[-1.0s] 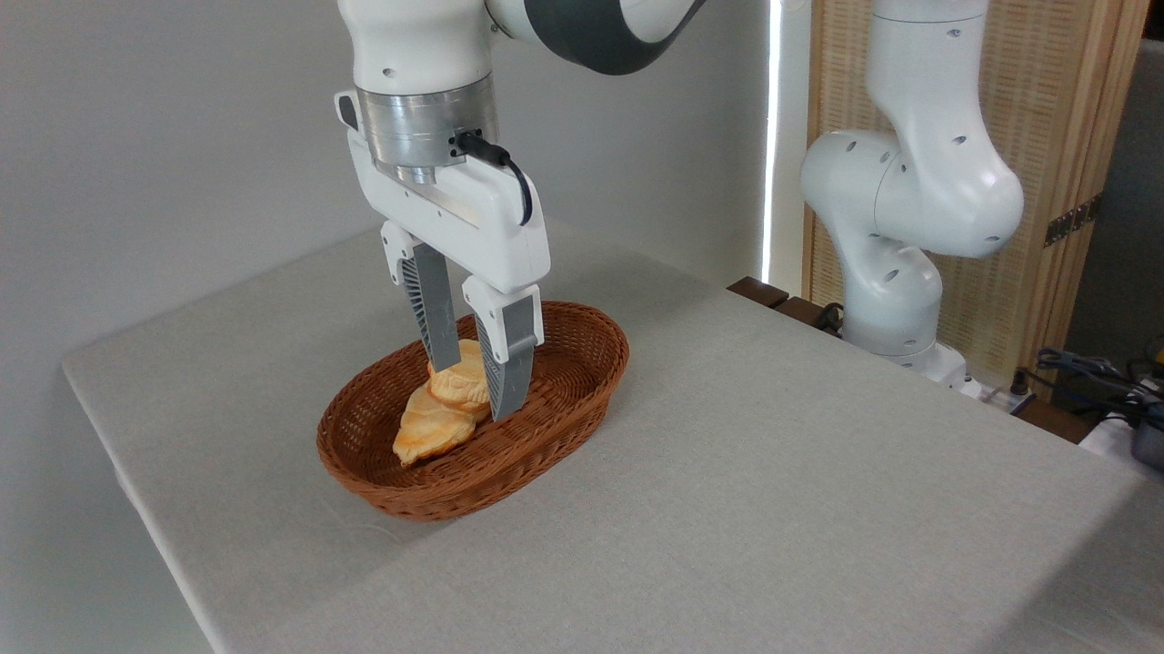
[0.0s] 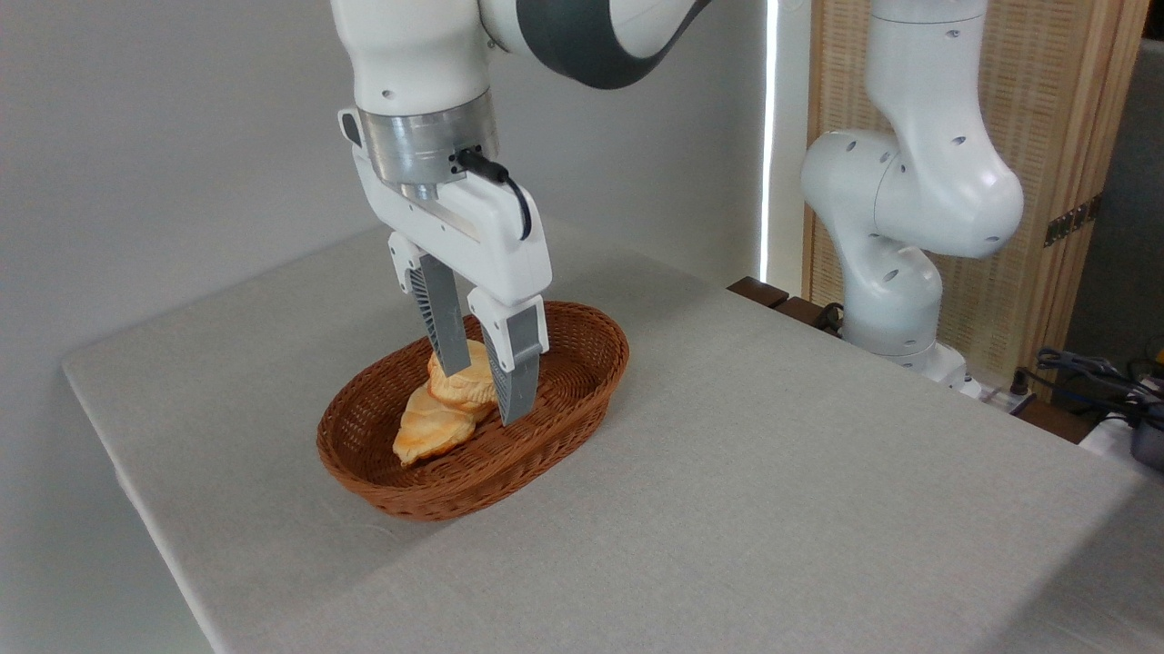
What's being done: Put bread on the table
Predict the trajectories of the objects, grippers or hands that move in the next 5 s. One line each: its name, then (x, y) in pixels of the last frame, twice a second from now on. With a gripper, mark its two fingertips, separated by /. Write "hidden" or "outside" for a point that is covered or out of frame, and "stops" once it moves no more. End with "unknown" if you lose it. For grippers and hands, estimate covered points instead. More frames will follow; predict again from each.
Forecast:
round golden bread: (467, 374) (467, 374) (467, 374) (468, 375) (469, 377) (473, 381) (473, 381) (473, 380) (473, 380) (459, 373) (484, 397)
robot gripper: (455, 372)/(513, 421) (447, 374)/(499, 425) (429, 350)/(479, 402) (442, 350)/(484, 397) (444, 357)/(483, 401) (451, 369)/(484, 411) (453, 369)/(482, 411) (454, 372)/(479, 407) (457, 375)/(476, 401) (446, 368)/(462, 391) (458, 378)/(486, 415)

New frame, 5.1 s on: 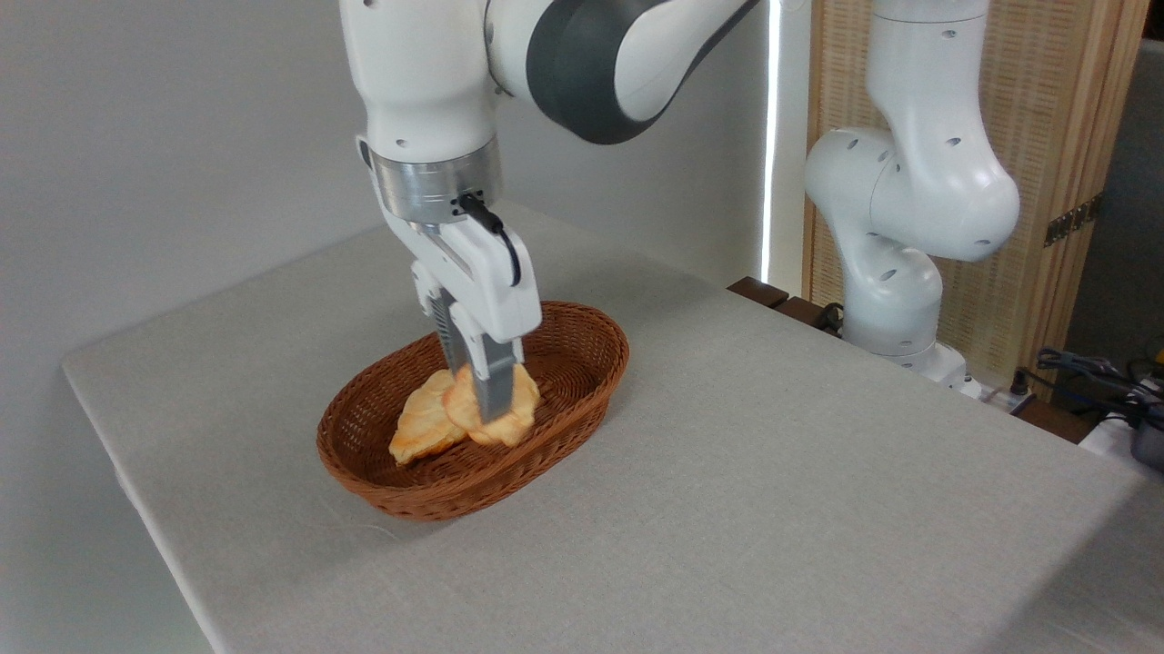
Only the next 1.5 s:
round golden bread: (491, 403) (545, 457) (575, 495) (575, 500)
robot gripper: (462, 381)/(493, 421) (518, 439)/(550, 479) (548, 482)/(582, 520) (549, 487)/(582, 525)

